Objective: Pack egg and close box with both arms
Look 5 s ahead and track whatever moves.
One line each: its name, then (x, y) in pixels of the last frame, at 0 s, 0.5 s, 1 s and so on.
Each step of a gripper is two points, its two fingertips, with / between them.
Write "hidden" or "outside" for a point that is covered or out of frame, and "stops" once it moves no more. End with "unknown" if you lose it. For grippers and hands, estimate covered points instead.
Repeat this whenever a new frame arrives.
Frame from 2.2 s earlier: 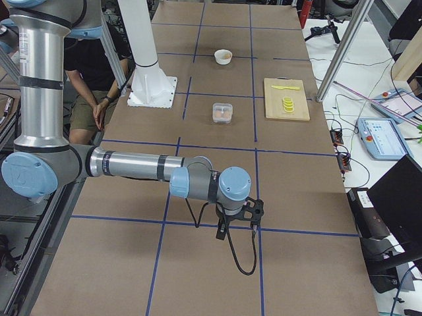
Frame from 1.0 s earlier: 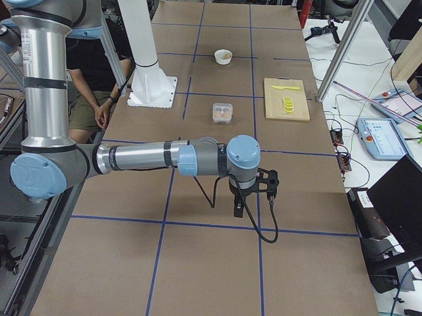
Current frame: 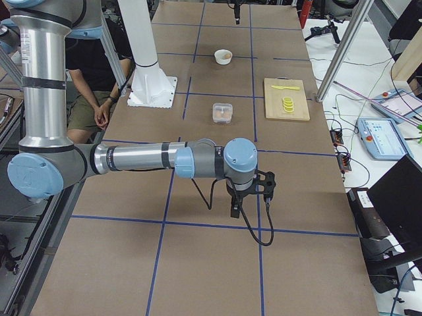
robot's left gripper: (234, 27)/(234, 33) (227, 45)/(228, 51) (228, 50)/(229, 56) (227, 52)/(228, 58) (226, 53)/(227, 59) stops

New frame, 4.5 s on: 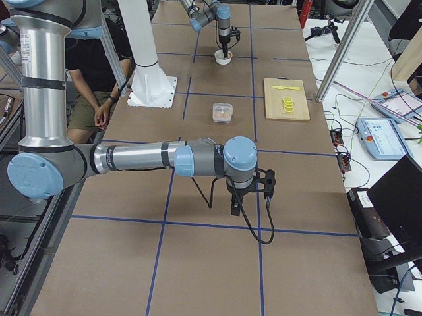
brown egg: (226, 57) (227, 57) (228, 55) (231, 52) (234, 48) (235, 54) (232, 78) (227, 91) (222, 103) (222, 107) hidden
robot's left gripper: (225, 56)/(225, 62) (225, 56)/(226, 62) (226, 56)/(227, 62) (228, 53)/(228, 58) (230, 46)/(230, 50) (234, 54)/(236, 56) (229, 80)/(230, 81) (221, 102)/(222, 103) (219, 106)/(220, 107) (221, 102)/(222, 102) (227, 85)/(229, 86)
robot's right gripper: (240, 187)/(237, 210) (240, 187)/(236, 210) (239, 187)/(236, 210) (239, 187)/(236, 211) (239, 185)/(236, 209) (240, 182)/(237, 205) (240, 181)/(238, 205) (240, 181)/(238, 204) (240, 181)/(238, 205) (240, 181)/(238, 204) (241, 167)/(240, 190)

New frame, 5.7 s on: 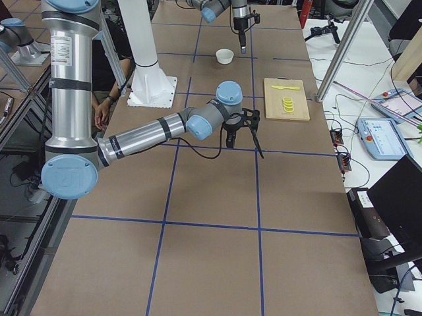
robot's left gripper: (243, 50)/(244, 54) (259, 25)/(259, 31) (264, 12)/(262, 18) (263, 10)/(260, 17) (260, 5)/(258, 12) outside/(259, 1) outside outside outside outside outside
robot's right gripper: (234, 129)/(231, 146) (218, 129)/(218, 132) (216, 112)/(216, 112) (223, 93)/(223, 93) (231, 75)/(230, 83) (255, 92)/(256, 107) (257, 150)/(264, 169) (243, 186)/(249, 208) (235, 202)/(240, 225) (229, 210)/(232, 234) (227, 216)/(229, 241)

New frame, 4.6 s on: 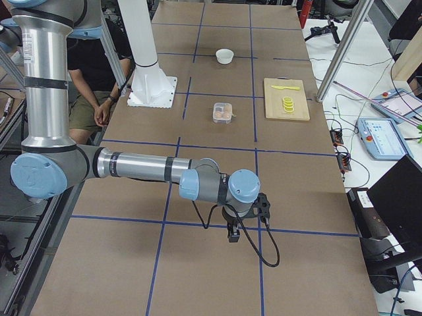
robot's right gripper: (228, 212)/(231, 236) (226, 219)/(227, 244) (233, 218)/(232, 243) (237, 210)/(235, 235) (236, 211)/(234, 236) (234, 219)/(231, 244) (231, 222)/(231, 247) (231, 220)/(230, 245) stops

